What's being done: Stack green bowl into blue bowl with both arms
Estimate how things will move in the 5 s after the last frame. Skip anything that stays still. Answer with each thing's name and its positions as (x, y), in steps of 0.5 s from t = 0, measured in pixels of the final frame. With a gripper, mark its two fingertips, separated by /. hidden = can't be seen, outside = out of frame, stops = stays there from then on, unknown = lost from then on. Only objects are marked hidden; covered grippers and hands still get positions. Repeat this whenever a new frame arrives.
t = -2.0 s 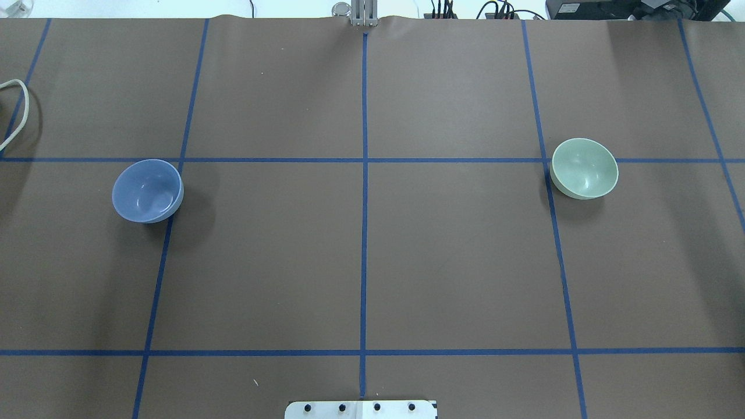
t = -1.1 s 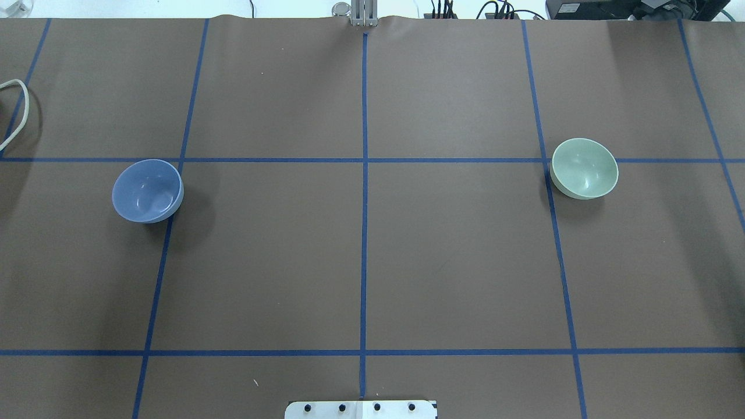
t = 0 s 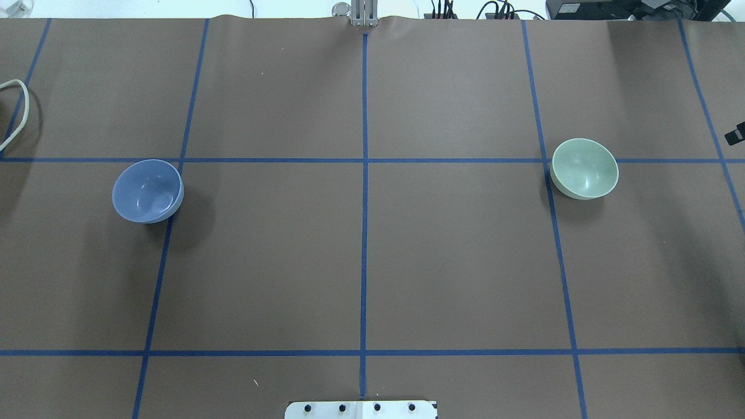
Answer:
blue bowl: (148, 191) (148, 191) (149, 191) (153, 190) (186, 176) (249, 166) (310, 189) (358, 207) (362, 212) stops
robot's left gripper: outside (43, 163)/(83, 170) (97, 174)/(135, 181) (129, 180)/(135, 181) (152, 174)/(154, 174) (225, 169)/(227, 169) (300, 199)/(302, 199) (327, 211)/(329, 211) (331, 216)/(333, 216) (324, 216)/(339, 215) (259, 178)/(305, 176)
robot's right gripper: (730, 139)/outside (716, 140)/outside stops

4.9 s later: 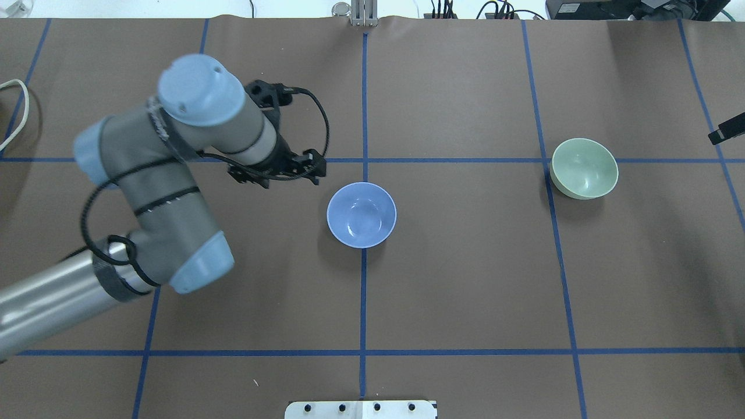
robot's left gripper: (274, 186)/(319, 184) (133, 112)/(180, 120) outside outside outside outside stops
robot's right gripper: (714, 139)/outside (693, 139)/(732, 127) (649, 138)/(689, 129) (631, 140)/(671, 132) (633, 146)/(672, 138) (605, 163)/(642, 152) (595, 168)/(623, 159) (608, 169)/(613, 168) stops

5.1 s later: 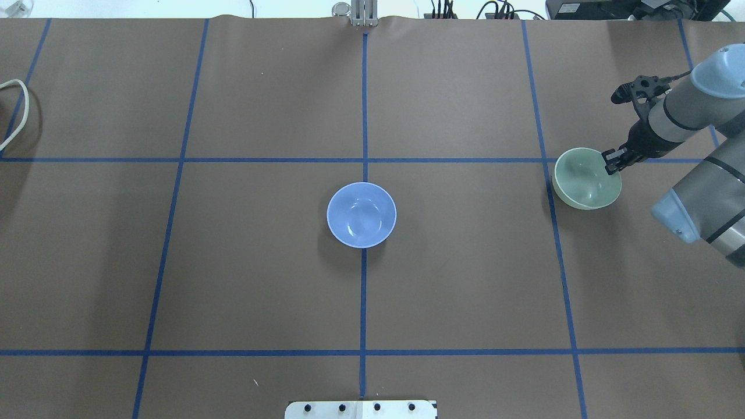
green bowl: (587, 178) (577, 164) (516, 146) (456, 163) (400, 192) (357, 215) stops
robot's right gripper: (607, 171)/(613, 169) (603, 159)/(605, 159) (553, 140)/(555, 140) (441, 184)/(443, 184) (398, 218)/(400, 219) (390, 218)/(393, 218) (396, 214)/(398, 214) (396, 214)/(398, 214) (395, 215)/(397, 215) stops

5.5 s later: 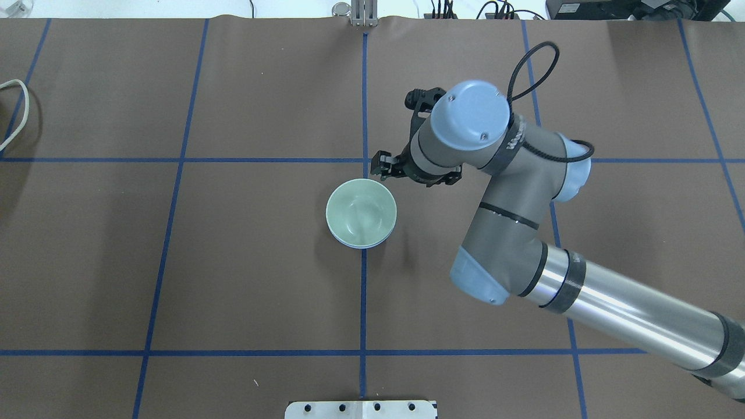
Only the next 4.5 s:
robot's right gripper: (390, 174)/(429, 179) (503, 97)/(547, 96) (642, 76)/(684, 69) outside outside outside stops

